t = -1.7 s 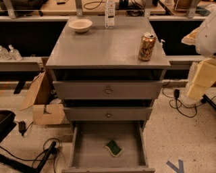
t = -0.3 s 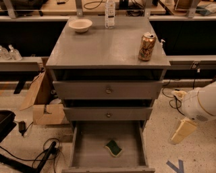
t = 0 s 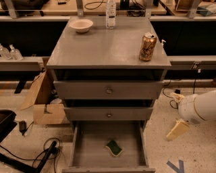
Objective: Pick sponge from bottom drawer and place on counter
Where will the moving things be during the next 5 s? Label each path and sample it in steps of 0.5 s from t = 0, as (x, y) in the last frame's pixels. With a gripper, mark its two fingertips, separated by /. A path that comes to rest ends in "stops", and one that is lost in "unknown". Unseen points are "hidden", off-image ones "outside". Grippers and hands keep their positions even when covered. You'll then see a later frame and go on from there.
robot gripper with yellow fingers: (170, 94)/(167, 139) (168, 92)/(163, 136) (160, 98)/(153, 138) (148, 107)/(139, 143) (143, 113)/(133, 146) (139, 118)/(129, 148) (132, 124)/(122, 152) (129, 129)/(118, 155) (125, 132)/(114, 157) (121, 136)/(111, 159) (119, 140)/(111, 158)

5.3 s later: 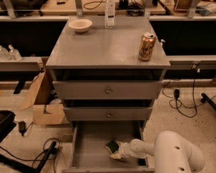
green and yellow sponge: (114, 148) (113, 148) (113, 144) (115, 139) (118, 129) (116, 101) (112, 77) (101, 54) (90, 34) (86, 30) (85, 29)
robot gripper with yellow fingers: (117, 143)/(111, 156) (116, 144)/(111, 155) (116, 139)/(113, 152) (118, 132)/(115, 147) (121, 121)/(120, 138) (120, 92)/(119, 110) (116, 69)/(115, 86) (107, 48)/(103, 64) (95, 32)/(90, 44) (92, 29)/(86, 40) (90, 28)/(84, 39)

